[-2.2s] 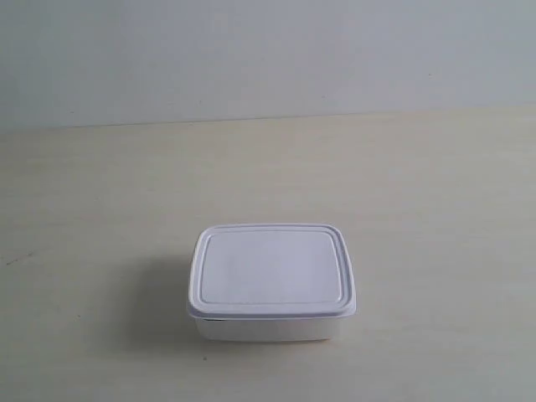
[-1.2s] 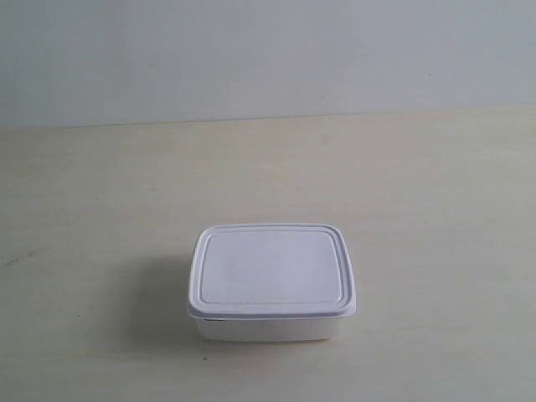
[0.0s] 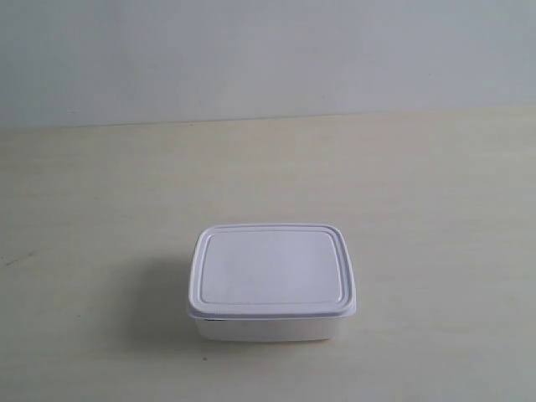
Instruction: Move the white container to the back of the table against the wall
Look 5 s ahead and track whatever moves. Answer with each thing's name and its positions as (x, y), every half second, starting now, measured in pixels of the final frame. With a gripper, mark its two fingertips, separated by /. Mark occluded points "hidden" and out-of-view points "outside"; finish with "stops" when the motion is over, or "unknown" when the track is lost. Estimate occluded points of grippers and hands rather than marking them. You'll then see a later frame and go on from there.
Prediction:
white lidded container: (271, 282) (271, 282) (271, 282) (271, 282) (271, 282) (271, 282) (271, 282) (271, 282) (273, 279) (274, 274) (275, 266)
robot's left gripper: outside outside (49, 108)/(49, 107) (148, 211)/(149, 212) (190, 288)/(191, 288) (214, 354)/(215, 354) (209, 359)/(210, 359) (200, 355)/(202, 355) (217, 342)/(218, 342) (232, 331)/(233, 331) (229, 309)/(230, 309)
robot's right gripper: outside outside (427, 103)/(428, 103) (350, 182)/(351, 182) (308, 250)/(310, 250) (313, 290)/(314, 289) (315, 329)/(317, 329) (321, 334)/(322, 334) (332, 337)/(333, 337) (337, 332)/(338, 332) (342, 320)/(343, 320)

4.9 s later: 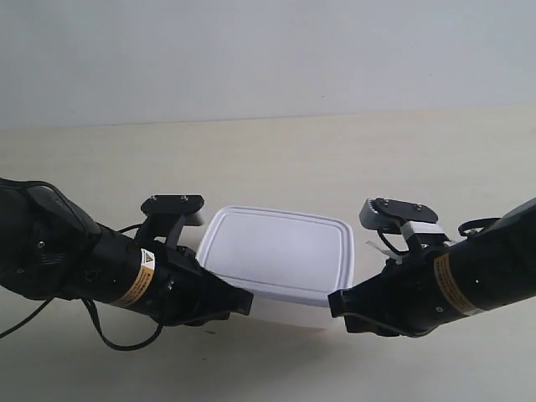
white lidded container: (275, 267) (276, 260) (278, 250) (281, 240) (284, 229) (287, 217) (291, 204) (295, 194) (298, 184) (301, 175) (304, 170)
robot's left gripper: (232, 312)/(233, 312) (228, 296)/(229, 296) (224, 282)/(225, 282) (237, 266)/(238, 267) (249, 258)/(249, 258) (248, 255)/(249, 256) (258, 231)/(259, 231) (263, 228)/(264, 228) (243, 212)/(244, 212) (251, 198)/(252, 198) (253, 191)/(254, 191)
robot's right gripper: (343, 323)/(344, 323) (337, 317)/(339, 317) (334, 303)/(336, 303) (336, 293)/(337, 293) (293, 297)/(294, 297) (303, 275)/(304, 275) (314, 244)/(315, 245) (320, 224)/(321, 224) (325, 206)/(326, 206) (326, 203)/(327, 203) (335, 194)/(337, 194)

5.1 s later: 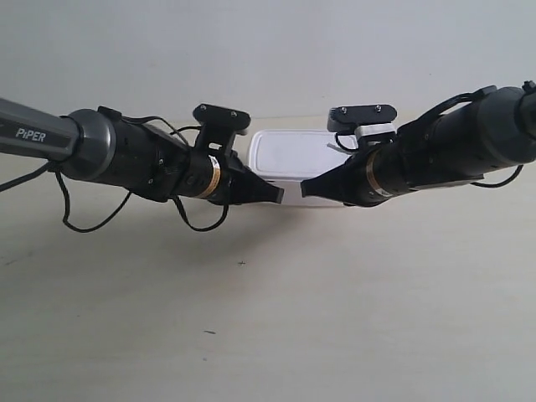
white lidded container: (305, 168) (307, 159) (306, 150) (304, 147) (301, 141) (300, 135) (299, 130) (299, 126) (298, 122) stops
robot's left gripper: (254, 189)/(255, 190) (260, 181)/(261, 181) (239, 172)/(240, 173) (170, 118)/(171, 118) outside outside outside outside outside stops
robot's right gripper: (335, 192)/(336, 192) (323, 180)/(324, 180) (305, 165)/(306, 165) (300, 165)/(301, 165) (294, 157)/(295, 157) (289, 152)/(290, 152) (289, 145)/(290, 145) (288, 147)/(289, 147) (290, 141)/(291, 141) stops

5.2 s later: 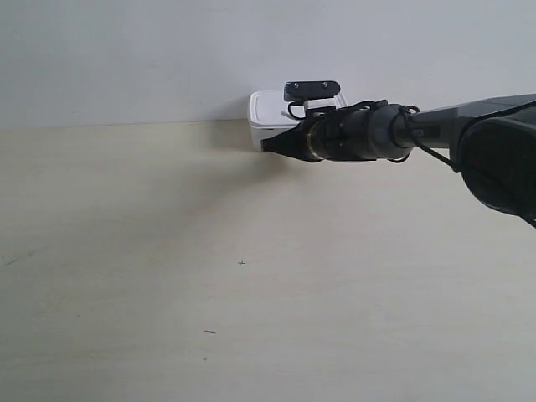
robot's right gripper: (296, 144)/(297, 144) (324, 148)/(325, 148) (367, 134)/(368, 134) outside outside outside outside outside outside stops

